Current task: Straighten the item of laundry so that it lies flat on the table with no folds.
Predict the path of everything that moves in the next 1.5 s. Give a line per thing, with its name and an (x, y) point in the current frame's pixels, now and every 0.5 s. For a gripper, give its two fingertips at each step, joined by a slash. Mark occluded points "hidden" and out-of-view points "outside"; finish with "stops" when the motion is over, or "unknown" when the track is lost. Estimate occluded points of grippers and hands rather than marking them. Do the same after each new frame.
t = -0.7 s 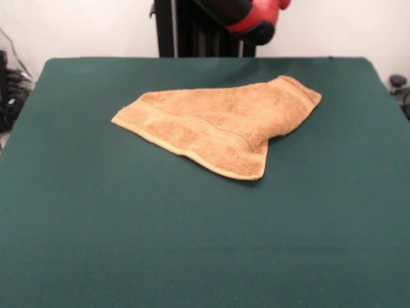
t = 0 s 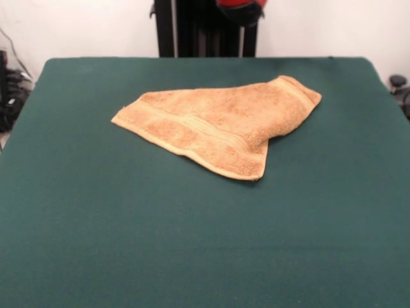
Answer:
gripper: outside outside outside/(361, 2) outside

